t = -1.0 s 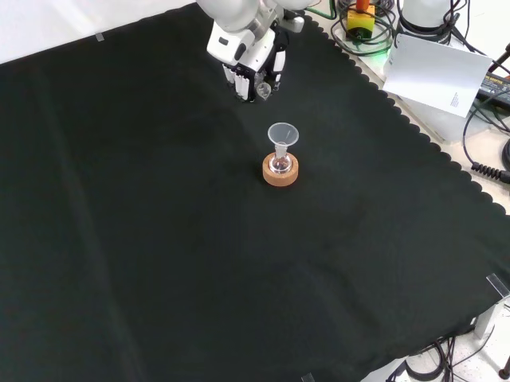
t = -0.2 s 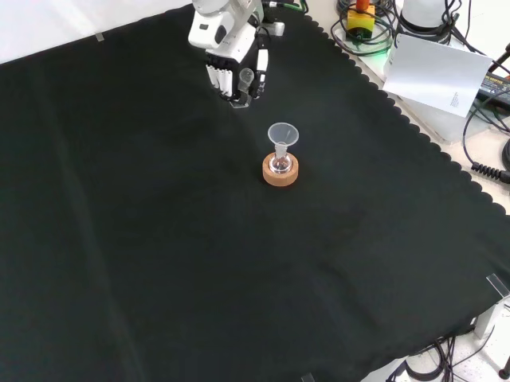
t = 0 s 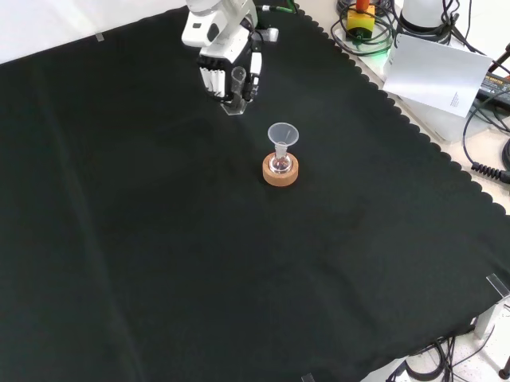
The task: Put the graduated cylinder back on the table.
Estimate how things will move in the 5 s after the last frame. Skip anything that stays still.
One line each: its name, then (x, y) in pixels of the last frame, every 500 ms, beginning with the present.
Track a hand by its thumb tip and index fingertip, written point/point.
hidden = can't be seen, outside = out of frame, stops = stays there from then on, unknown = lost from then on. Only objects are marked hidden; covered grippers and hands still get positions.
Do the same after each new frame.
clear graduated cylinder: (236, 90) (215, 104) (198, 119) (191, 128) (189, 133) (187, 135) stops
white five-fingered robot hand: (248, 99)/(227, 100) (228, 113)/(207, 115) (210, 130)/(190, 131) (203, 140)/(182, 142) (201, 145)/(181, 145) (200, 147)/(179, 148) (199, 146)/(175, 149) (198, 140)/(168, 146) (207, 127)/(161, 134) (217, 101)/(166, 101) (227, 74)/(171, 68)

